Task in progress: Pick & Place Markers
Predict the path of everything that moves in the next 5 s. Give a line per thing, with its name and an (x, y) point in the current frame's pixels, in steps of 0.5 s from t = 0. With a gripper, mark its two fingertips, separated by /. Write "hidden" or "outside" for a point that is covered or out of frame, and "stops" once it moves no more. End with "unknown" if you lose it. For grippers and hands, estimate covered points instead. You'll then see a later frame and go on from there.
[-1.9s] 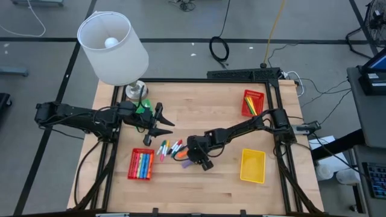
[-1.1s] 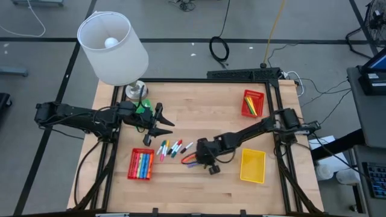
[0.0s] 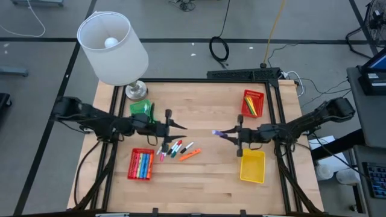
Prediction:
robot's left gripper: (187, 129)/(187, 136) (209, 131)/(208, 138) (210, 121)/(211, 132) (211, 123)/(211, 137) (222, 129)/(221, 144) (223, 129)/(222, 143) (223, 132)/(222, 141) (223, 135)/(223, 138) (211, 129)/(212, 132) (169, 139)/(170, 142) (136, 157)/(139, 158)
robot's right gripper: (220, 136)/(220, 133) (223, 135)/(223, 132) (223, 135)/(223, 132) (222, 135)/(222, 132) (217, 136)/(217, 134) (218, 137)/(218, 135) (218, 137)/(218, 135) (217, 139)/(217, 135) (218, 132)/(221, 124) (229, 123)/(232, 115) (230, 123)/(233, 115)

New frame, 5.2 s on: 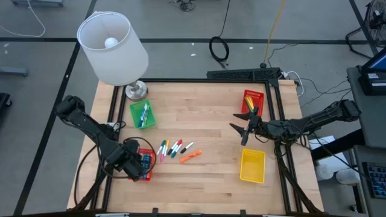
orange highlighter: (191, 156) (191, 156) (191, 156) (191, 156) (191, 156) (193, 157) (200, 143) (205, 133) stops
robot's left gripper: (134, 161)/(136, 161) (132, 162)/(138, 163) (164, 140)/(167, 147) (183, 142)/(183, 150) (179, 140)/(177, 144) (178, 141)/(177, 145) (179, 135)/(179, 140) (189, 124)/(189, 131) (209, 126)/(209, 137) (211, 122)/(211, 133) (211, 128)/(211, 132)
robot's right gripper: (230, 123)/(233, 115) (230, 123)/(233, 116) (214, 138)/(215, 129) (196, 161)/(194, 153) (196, 160)/(195, 152) (203, 157)/(203, 155) (209, 145)/(209, 143) (207, 131)/(207, 129) stops

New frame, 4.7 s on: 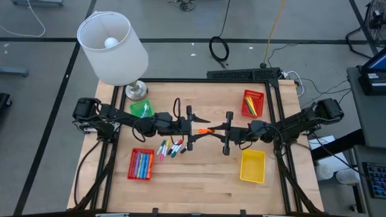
orange highlighter: (207, 131) (206, 130) (182, 134) (158, 139) (155, 152) (148, 163) (147, 166) stops
robot's left gripper: (211, 122)/(211, 133) (211, 128)/(211, 131) (193, 124)/(194, 127) (167, 139)/(167, 141) (156, 152)/(157, 154) (139, 164)/(141, 164) (135, 164)/(143, 167) (156, 147)/(162, 152) (163, 137)/(168, 143) (155, 140)/(160, 145) (156, 141)/(162, 146)
robot's right gripper: (207, 132)/(207, 130) (207, 132)/(208, 130) (208, 132)/(210, 123) (214, 133)/(216, 123) stops

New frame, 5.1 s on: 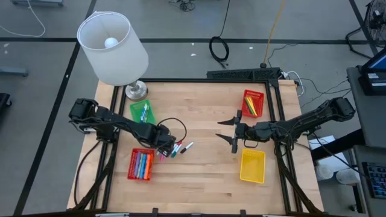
white marker with green cap: (162, 147) (162, 147) hidden hidden hidden hidden (197, 137) (199, 141) (200, 142) (199, 143) (206, 149)
robot's left gripper: (157, 142)/(162, 146) (156, 142)/(162, 146) (158, 144)/(163, 149) (159, 147)/(160, 148) (162, 143)/(162, 144) (183, 129)/(184, 131) (199, 139)/(199, 140) (203, 140)/(202, 141) (202, 142)/(201, 144) (202, 142)/(201, 144) (202, 135)/(200, 143)
robot's right gripper: (216, 133)/(218, 123) (216, 133)/(218, 123) (216, 133)/(218, 123) (216, 133)/(218, 124) (216, 133)/(218, 124) (216, 133)/(218, 124) (210, 139)/(211, 129) (199, 145)/(198, 134) (197, 144)/(196, 136) (197, 145)/(197, 144) (198, 148)/(198, 147)

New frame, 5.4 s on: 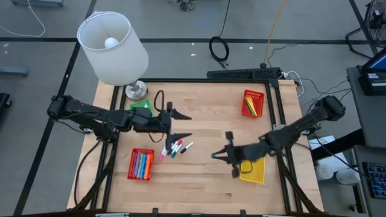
white marker with green cap: (215, 156) hidden hidden hidden hidden (246, 171) stops
white marker with pink cap: (163, 153) (163, 153) (163, 153) (163, 153) (163, 153) (165, 154) (171, 156) (177, 158) (179, 157) (181, 156) (182, 155)
white marker with teal cap: (177, 151) (177, 151) (177, 151) (177, 151) (177, 151) (177, 151) (180, 152) (183, 153) (183, 153) (185, 153) (187, 152)
robot's left gripper: (192, 119)/(192, 134) (188, 116)/(190, 128) (188, 116)/(190, 128) (188, 117)/(190, 128) (182, 124)/(185, 134) (160, 139)/(166, 146) (154, 144)/(161, 151) (157, 144)/(162, 152) (176, 153)/(175, 161) (177, 152)/(175, 159) (177, 155)/(176, 162)
robot's right gripper: (212, 156)/(212, 155) (248, 166)/(248, 165) (257, 166)/(258, 165) (256, 169)/(258, 166) (247, 165)/(249, 160) (230, 153)/(231, 146) (224, 146)/(225, 139) stops

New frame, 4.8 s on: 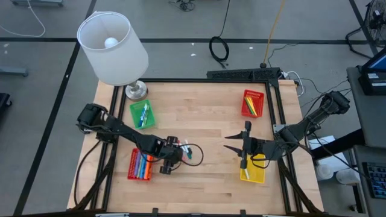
white marker with pink cap: (181, 155) (183, 154) (185, 154) (197, 149) (203, 148) stops
robot's left gripper: (178, 155)/(176, 162) (178, 157)/(177, 161) (182, 155)/(182, 156) (200, 150)/(200, 151) (206, 148)/(206, 149) (205, 150)/(205, 152) stops
robot's right gripper: (224, 145)/(225, 138) (224, 145)/(225, 138) (224, 145)/(225, 139) (220, 146)/(220, 138) (209, 151)/(208, 139) (202, 155)/(201, 146) (202, 154)/(202, 150) (203, 155)/(203, 150) (205, 157)/(204, 150) (204, 156)/(203, 149) (203, 153)/(203, 151)

